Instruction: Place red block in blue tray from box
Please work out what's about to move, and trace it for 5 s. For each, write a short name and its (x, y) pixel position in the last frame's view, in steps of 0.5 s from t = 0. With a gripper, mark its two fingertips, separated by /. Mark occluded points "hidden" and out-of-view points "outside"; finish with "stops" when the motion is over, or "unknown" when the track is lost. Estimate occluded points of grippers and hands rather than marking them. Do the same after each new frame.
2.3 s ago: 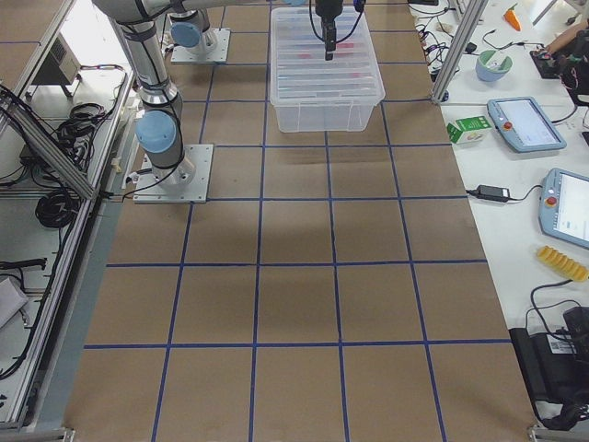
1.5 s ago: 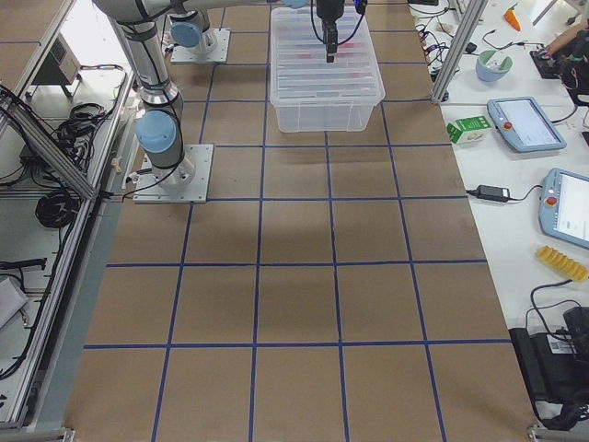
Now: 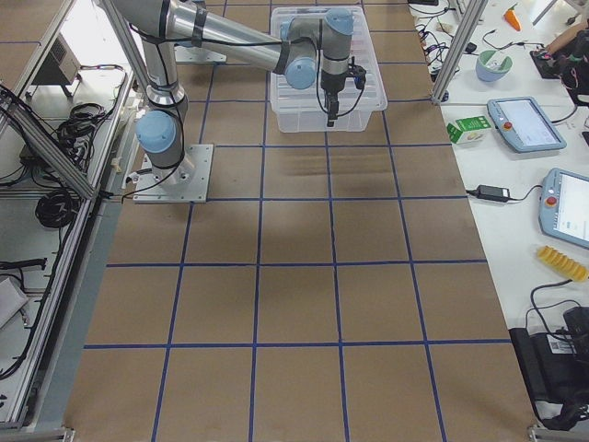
clear plastic box lid: (326, 60) (327, 69) (328, 78) (329, 84) (329, 88) stops
robot's left gripper: outside outside outside outside outside outside outside (312, 12)/(312, 24) (307, 27)/(308, 39) (303, 37)/(303, 48) (302, 42)/(303, 53)
robot's right gripper: (328, 110)/(330, 126) (330, 123)/(333, 139) (332, 132)/(333, 150) (332, 140)/(331, 158) (332, 146)/(330, 165) (341, 124)/(340, 144) (338, 63)/(341, 83) (328, 48)/(331, 67) stops

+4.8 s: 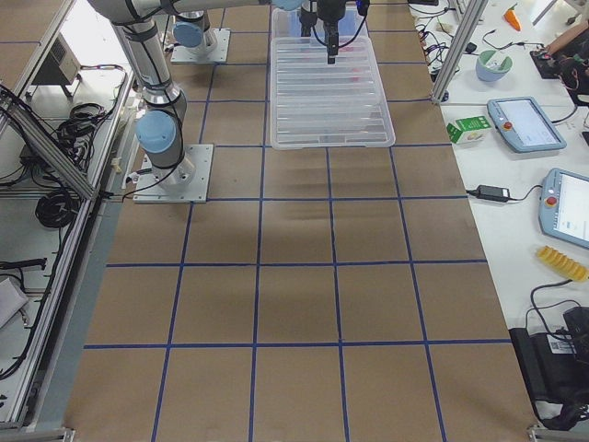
clear plastic box lid: (329, 90) (329, 90) (329, 90) (329, 90) (329, 90) (329, 90) (329, 90) (329, 88) (328, 79) (328, 70) (327, 63)
red block: (305, 56) (306, 55) (308, 52) (311, 45) (313, 29) (314, 12) hidden hidden hidden hidden hidden
robot's left gripper: (302, 40)/(303, 52) (303, 45)/(303, 57) (304, 49)/(304, 59) (306, 52)/(306, 57) (315, 35)/(315, 40) outside/(321, 3) outside (319, 14)/(319, 17) (319, 17)/(319, 22) outside/(324, 6) outside
robot's right gripper: (329, 44)/(331, 63) (329, 44)/(332, 64) (329, 45)/(332, 64) (329, 45)/(332, 65) (332, 49)/(335, 69) (339, 88)/(346, 110) (337, 134)/(342, 157) (331, 151)/(336, 174) (330, 146)/(335, 169) (331, 127)/(334, 148) (330, 107)/(333, 126)

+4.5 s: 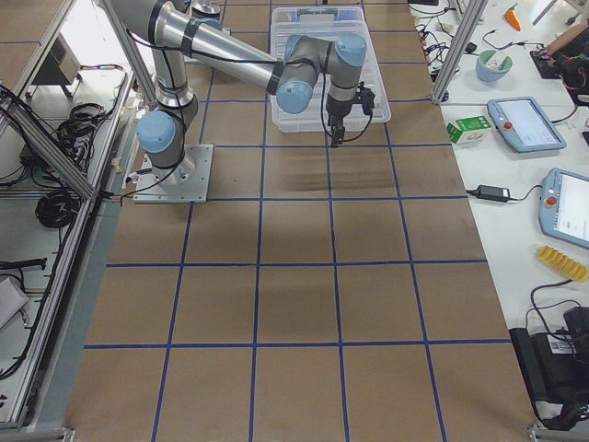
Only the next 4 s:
clear plastic box lid: (328, 70) (326, 63) (325, 56) stops
robot's left gripper: outside/(325, 6) outside outside outside outside stops
robot's right gripper: (331, 127)/(334, 147) (330, 107)/(333, 126) (334, 97)/(337, 115) (338, 64)/(341, 82) (331, 45)/(333, 62) stops

